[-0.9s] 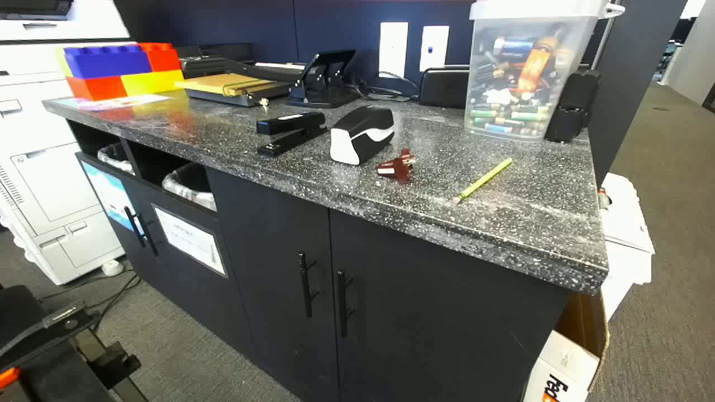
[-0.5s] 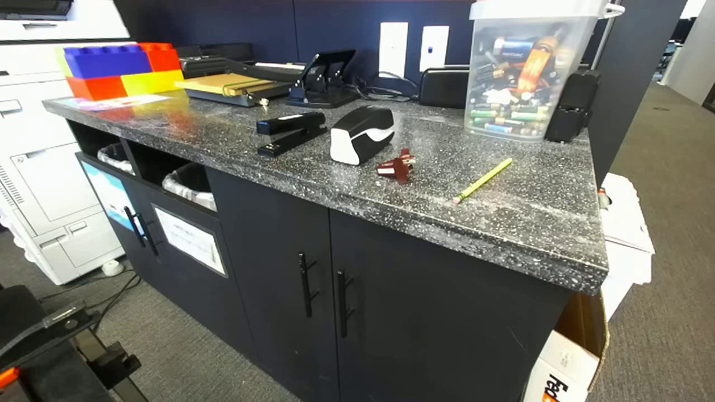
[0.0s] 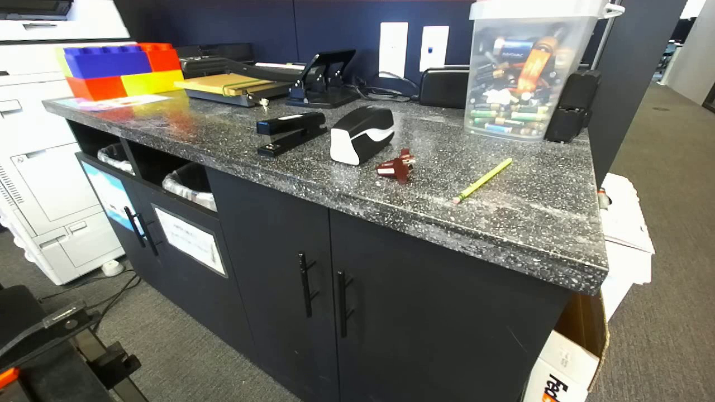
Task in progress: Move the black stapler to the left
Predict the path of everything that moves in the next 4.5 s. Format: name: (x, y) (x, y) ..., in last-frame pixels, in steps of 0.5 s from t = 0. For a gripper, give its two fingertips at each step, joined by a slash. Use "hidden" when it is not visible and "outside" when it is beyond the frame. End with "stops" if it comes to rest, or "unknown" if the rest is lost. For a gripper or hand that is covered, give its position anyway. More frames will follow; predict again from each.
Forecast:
black stapler: (290, 133) (290, 133) (290, 133) (290, 133) (290, 133) (268, 118) (245, 104) (234, 110) (224, 116) (217, 121)
robot gripper: outside outside (244, 74)/(285, 78) (263, 117)/(301, 122) (274, 142)/(294, 147) (249, 128)/(265, 132) (225, 114)/(236, 117) (216, 120)/(230, 123) (208, 126)/(225, 129) (202, 130)/(221, 133)

